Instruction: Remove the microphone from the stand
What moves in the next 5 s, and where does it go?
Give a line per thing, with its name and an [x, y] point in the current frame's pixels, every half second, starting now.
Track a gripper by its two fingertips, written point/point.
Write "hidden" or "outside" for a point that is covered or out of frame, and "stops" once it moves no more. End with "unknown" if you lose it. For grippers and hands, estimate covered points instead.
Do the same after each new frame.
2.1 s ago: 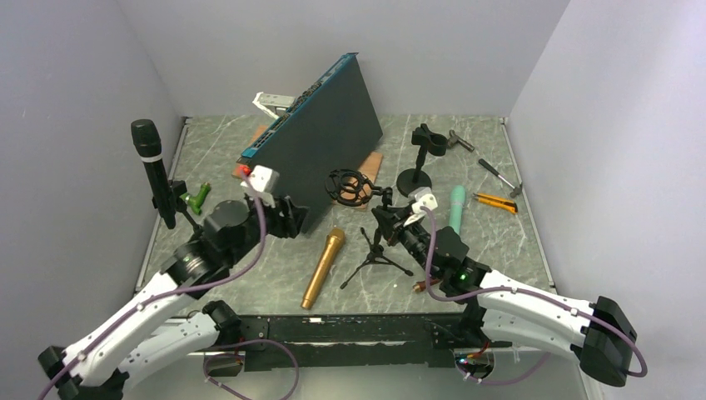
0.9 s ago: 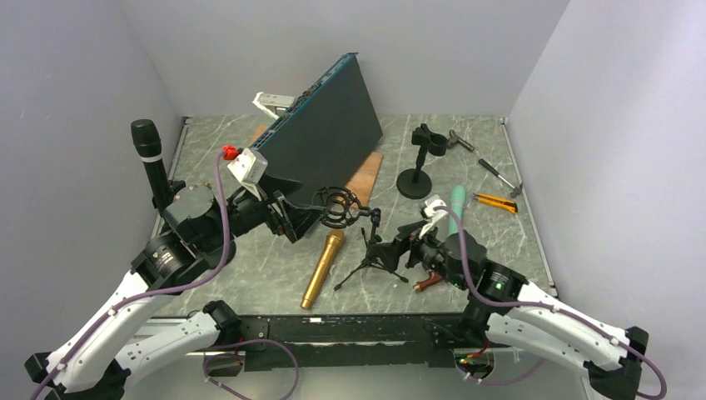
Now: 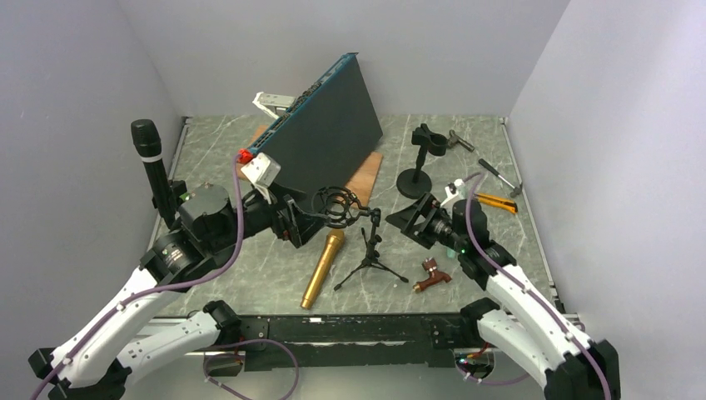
robot's right gripper: [388, 217]/[402, 229] [389, 209]/[400, 226] [377, 225]/[389, 240] [371, 235]/[378, 244] [370, 232]/[373, 237] [369, 232]/[370, 235] [362, 230]/[362, 232] [364, 230]/[376, 241] [364, 226]/[378, 237] [367, 230]/[373, 235] [367, 231]/[368, 232]

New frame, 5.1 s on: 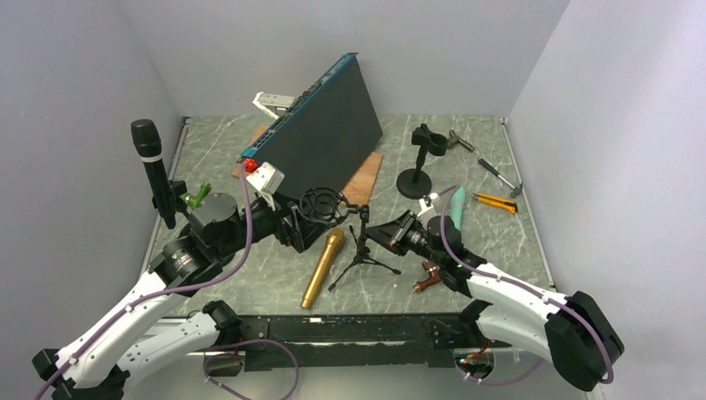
black tripod stand with shock mount: [352, 234] [352, 234] [347, 231] [347, 238] [346, 250] [346, 250] [346, 250] [346, 250] [346, 250] [372, 239] [388, 227]
robot's left gripper: [306, 204]/[329, 223] [306, 203]/[329, 223] [302, 203]/[326, 222] [296, 197]/[321, 219] [307, 189]/[331, 211] [286, 184]/[313, 209] [231, 181]/[266, 205] [226, 188]/[263, 207] [210, 200]/[249, 214] [220, 196]/[258, 210] [219, 192]/[258, 207]
robot's right gripper: [367, 231]/[368, 232] [366, 231]/[367, 231] [361, 228]/[362, 229] [365, 230]/[370, 237] [373, 196]/[387, 198] [351, 228]/[373, 219] [352, 228]/[377, 215] [357, 274]/[381, 259] [344, 250]/[368, 239] [370, 231]/[393, 229] [372, 232]/[402, 227]

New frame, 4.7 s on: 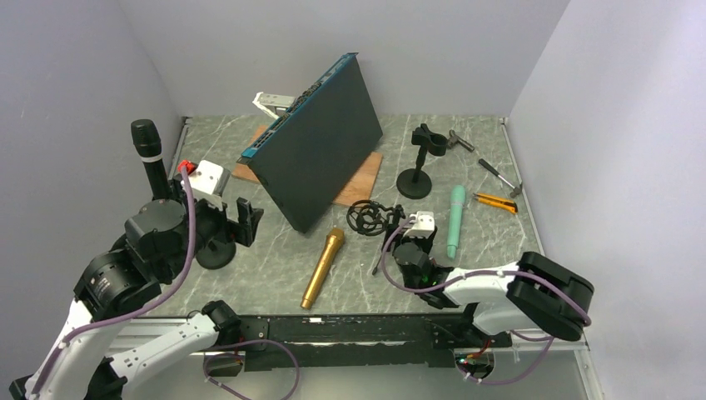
black microphone: [156, 171] [156, 171] [156, 171] hidden hidden hidden [192, 177] [235, 179] [281, 178] [290, 181] [276, 198]
black round-base microphone stand with clip: [200, 228] [200, 228] [200, 228] [200, 228] [200, 228] [202, 230] [228, 236] [264, 242] [283, 241] [286, 243] [282, 250]
robot's left gripper: [223, 194]/[262, 209] [211, 176]/[253, 189] [143, 161]/[197, 164] [114, 169]/[170, 164] [132, 168]/[173, 158] [149, 177]/[164, 172] [178, 178]/[193, 177] [239, 183]/[252, 189] [295, 174]/[305, 182] [301, 182]/[310, 191] [286, 197]/[295, 206]
robot's right gripper: [388, 227]/[413, 228] [368, 236]/[396, 228] [373, 246]/[399, 237] [373, 249]/[398, 239] [378, 250]/[403, 241] [379, 252]/[403, 243] [382, 240]/[409, 229] [383, 239]/[412, 226] [385, 230]/[413, 216] [368, 222]/[396, 204] [326, 219]/[351, 197]

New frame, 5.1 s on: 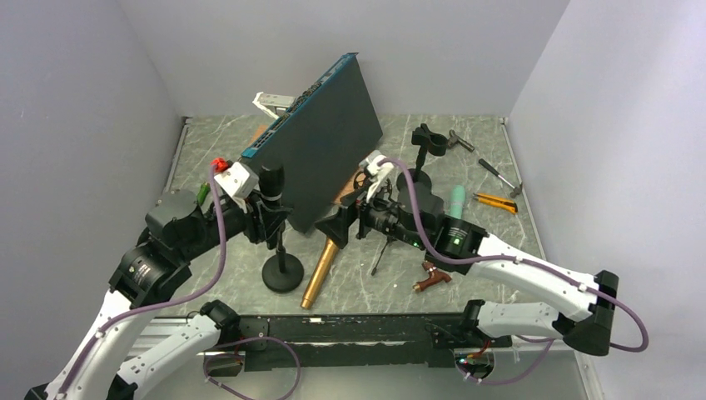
black microphone: [271, 203] [250, 209] [247, 208] [245, 208] [246, 208] [239, 219] [238, 216] stops
robot's left gripper: [283, 199]/[292, 209] [269, 203]/[288, 222] [252, 203]/[277, 225] [251, 204]/[274, 223] [243, 200]/[272, 222] [241, 200]/[271, 223] [242, 200]/[270, 221] [244, 197]/[270, 215] [251, 200]/[263, 208] [254, 202]/[266, 211] [256, 203]/[267, 214]
robot's right gripper: [316, 222]/[340, 199] [288, 241]/[297, 206] [272, 237]/[271, 202] [263, 231]/[255, 198] [264, 237]/[253, 212] [267, 241]/[260, 216] [252, 244]/[257, 221] [258, 239]/[268, 217] [273, 243]/[276, 207] [267, 240]/[260, 205] [265, 239]/[258, 211]

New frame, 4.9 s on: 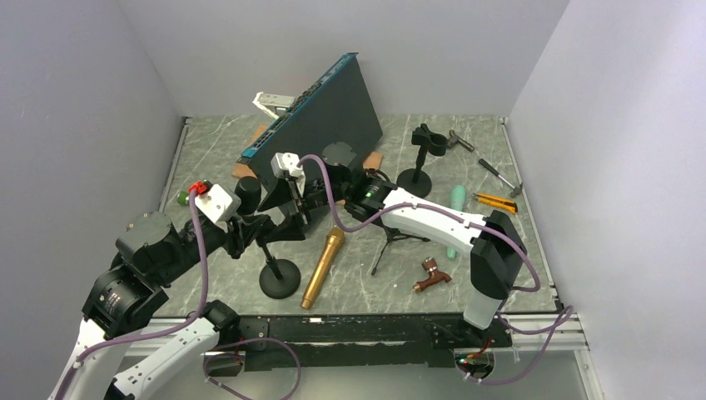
black microphone: [243, 212] [236, 213] [180, 212] [187, 214] [196, 217] [205, 219] [210, 219] [256, 221] [332, 234] [364, 258] [362, 260]
gold microphone: [323, 267] [323, 267] [323, 267] [323, 267] [323, 267] [323, 267] [323, 267] [323, 267] [323, 267] [307, 263] [306, 263]
robot's left gripper: [256, 203]/[267, 214] [255, 205]/[266, 215] [204, 194]/[219, 206] [194, 201]/[209, 211] [191, 205]/[207, 215] [218, 208]/[232, 217] [222, 207]/[236, 215] [270, 209]/[280, 218] [315, 219]/[327, 224] [329, 218]/[333, 219] [318, 200]/[331, 206]
robot's right gripper: [265, 239]/[258, 211] [264, 228]/[262, 221] [262, 223]/[261, 213] [255, 230]/[256, 218] [264, 246]/[266, 235] [261, 249]/[264, 238] [267, 264]/[274, 231] [325, 261]/[335, 218] [380, 260]/[394, 219] [372, 265]/[386, 226] [377, 245]/[403, 221]

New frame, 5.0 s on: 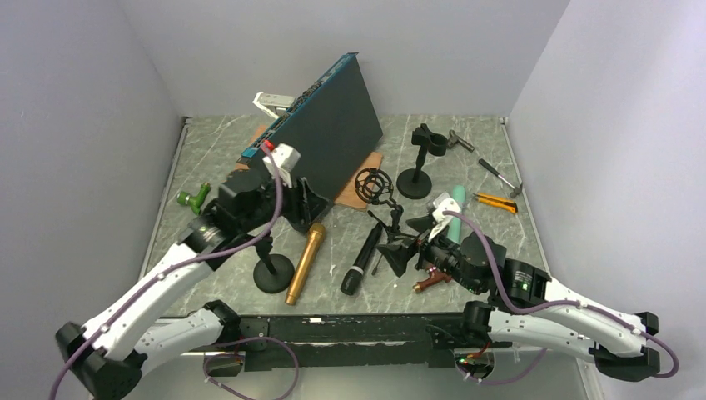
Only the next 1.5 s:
robot's left gripper: [316, 195]/[329, 202] [266, 175]/[297, 189] [241, 184]/[273, 198] [203, 187]/[236, 199]
robot's right gripper: [379, 243]/[407, 220] [428, 224]/[462, 215] [471, 213]/[506, 211] [487, 206]/[519, 208]

